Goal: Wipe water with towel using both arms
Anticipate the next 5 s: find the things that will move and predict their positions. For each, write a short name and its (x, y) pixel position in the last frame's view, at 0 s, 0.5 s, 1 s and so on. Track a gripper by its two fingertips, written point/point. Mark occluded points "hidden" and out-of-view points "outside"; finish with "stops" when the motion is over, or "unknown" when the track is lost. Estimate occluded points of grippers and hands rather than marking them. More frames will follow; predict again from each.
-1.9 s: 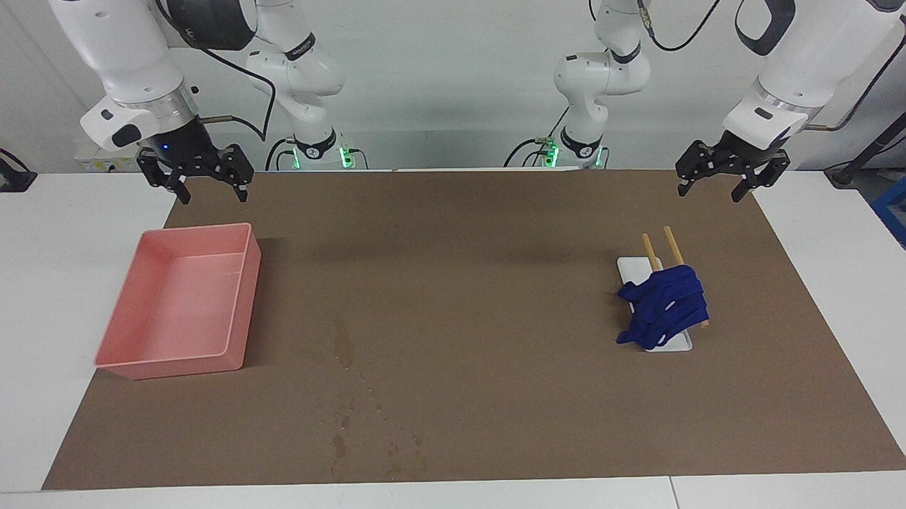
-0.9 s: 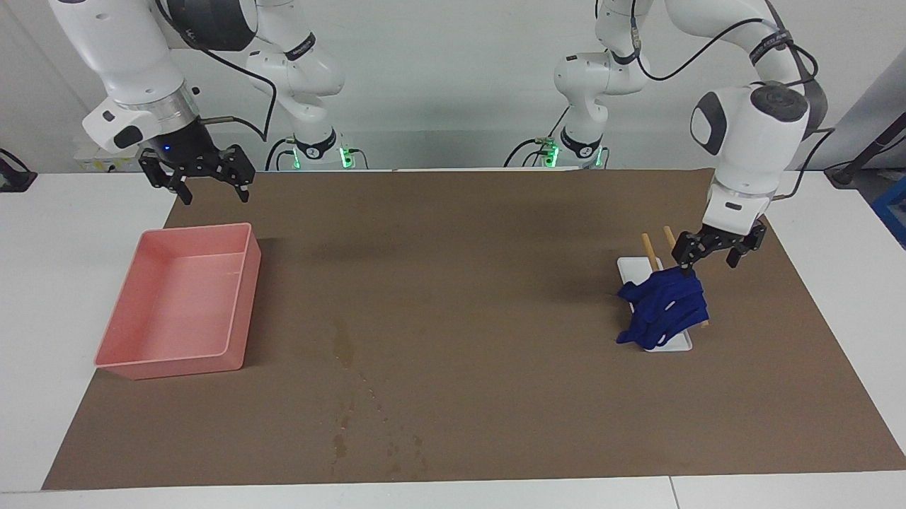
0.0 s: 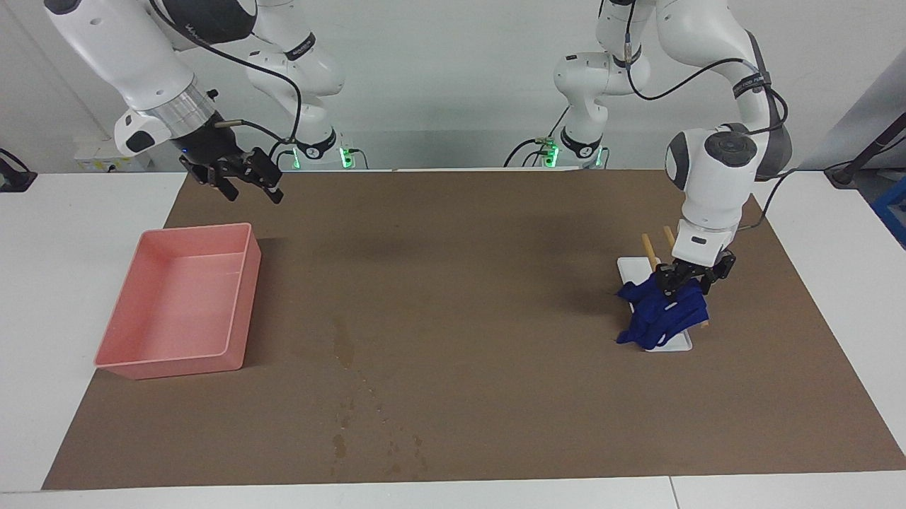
dark blue towel: (664, 307) (664, 307) (664, 307) (664, 307) (664, 307) (654, 301) (624, 299) (574, 263) (510, 245) (468, 240) (462, 235)
robot's left gripper: (670, 301)/(705, 292) (687, 300)/(700, 296) (686, 298)/(699, 295) (684, 298)/(706, 293) (695, 296)/(699, 295) (668, 293)/(670, 291) (638, 264)/(637, 262) (589, 216)/(587, 214) (493, 209)/(492, 207) (482, 202)/(481, 201) (470, 193)/(469, 192)
robot's right gripper: (234, 198)/(276, 200) (305, 201)/(330, 213) (370, 202)/(382, 222) (398, 206)/(401, 230) (429, 218)/(435, 244) (433, 218)/(440, 244) (437, 216)/(445, 241) (439, 215)/(447, 240) (457, 211)/(462, 237) stops

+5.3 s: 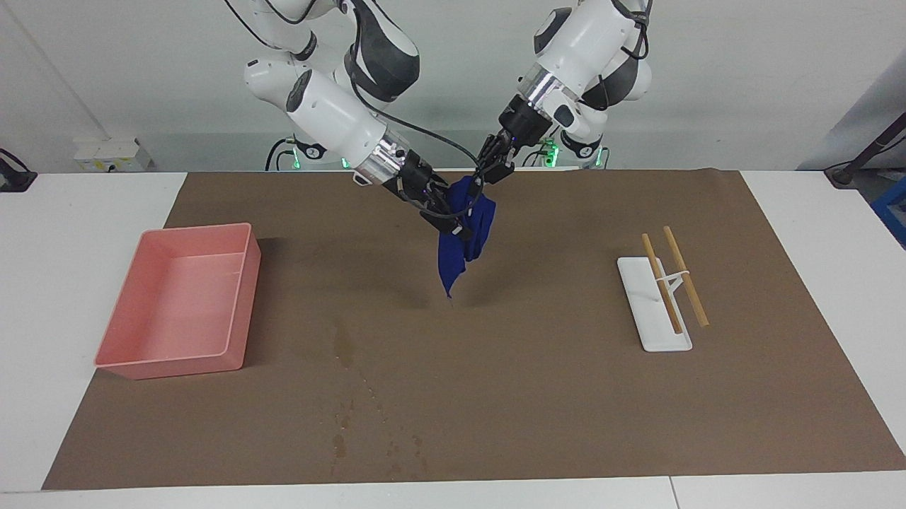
dark blue towel: (463, 235) (466, 238) (466, 236) (466, 235) (447, 236) (358, 270) (298, 308) (318, 338) (334, 364) (343, 383) (345, 391)
robot's left gripper: (471, 192)/(470, 191) (473, 193)/(472, 191) (475, 194)/(474, 191) (523, 212)/(520, 201) (599, 232)/(618, 222) (651, 210)/(696, 207) (671, 209)/(718, 208) (668, 208)/(716, 210) (670, 208)/(718, 210) (673, 200)/(721, 203) (673, 200)/(721, 202)
robot's right gripper: (462, 210)/(468, 236) (467, 220)/(470, 234) (469, 225)/(471, 230) (469, 223)/(472, 227) (433, 226)/(439, 229) (345, 251)/(353, 251) (293, 291)/(302, 289) (325, 325)/(333, 322) (344, 356)/(352, 354) (354, 381)/(362, 378) (355, 375)/(363, 372)

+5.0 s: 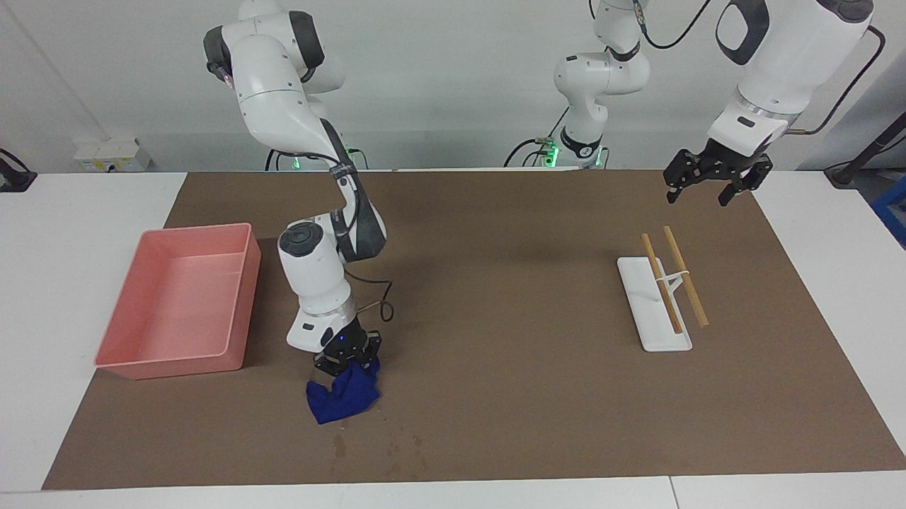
dark blue towel: (345, 392) (347, 386) (347, 384) (347, 382) (346, 377) (338, 354) (320, 306) (313, 283) (266, 252) (200, 236) (173, 263)
robot's right gripper: (355, 376)/(363, 373) (352, 361)/(360, 357) (352, 360)/(360, 357) (352, 360)/(360, 357) (352, 361)/(360, 358) (321, 318)/(329, 315) (310, 282)/(317, 279) (302, 257)/(309, 254) (274, 224)/(282, 221) (169, 200)/(179, 196) (146, 242)/(156, 238)

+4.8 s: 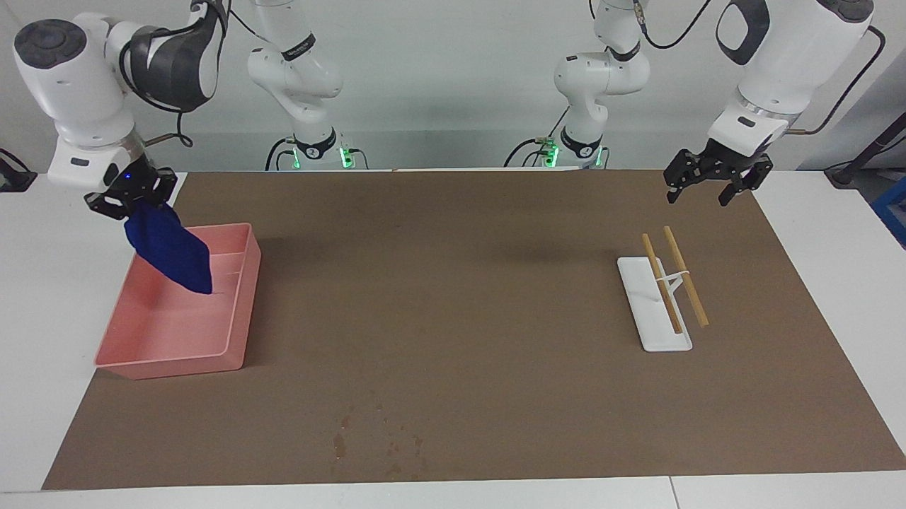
dark blue towel: (168, 247) (184, 296) (199, 307) stops
robot's right gripper: (145, 220)/(155, 216) (163, 277)/(172, 273) (151, 282)/(189, 268) (133, 207)/(191, 192) (182, 188)/(239, 176) stops

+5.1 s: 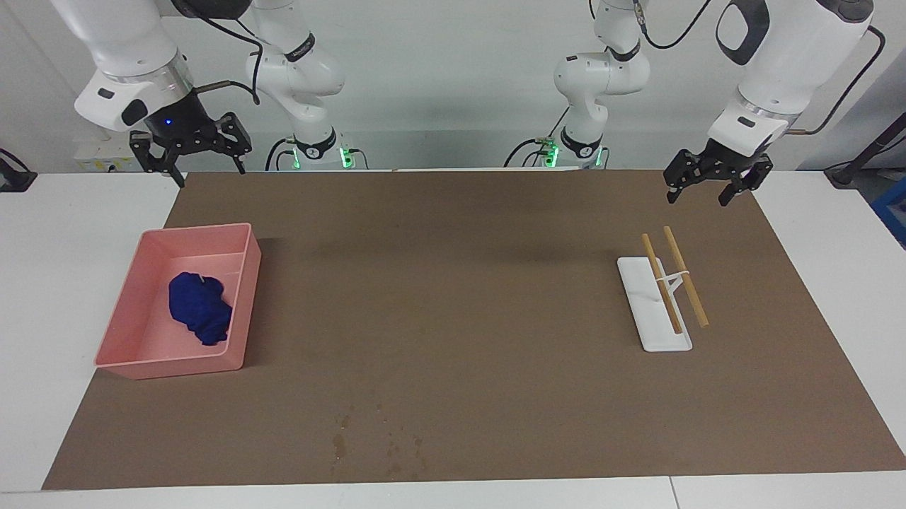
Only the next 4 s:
robot's right gripper: (182, 182)/(237, 170) (183, 181)/(239, 169) (181, 181)/(236, 169) (180, 181)/(236, 169) (180, 180)/(236, 169) (179, 193)/(236, 184) (190, 205)/(245, 196) (190, 189)/(245, 181) (191, 189)/(245, 181)

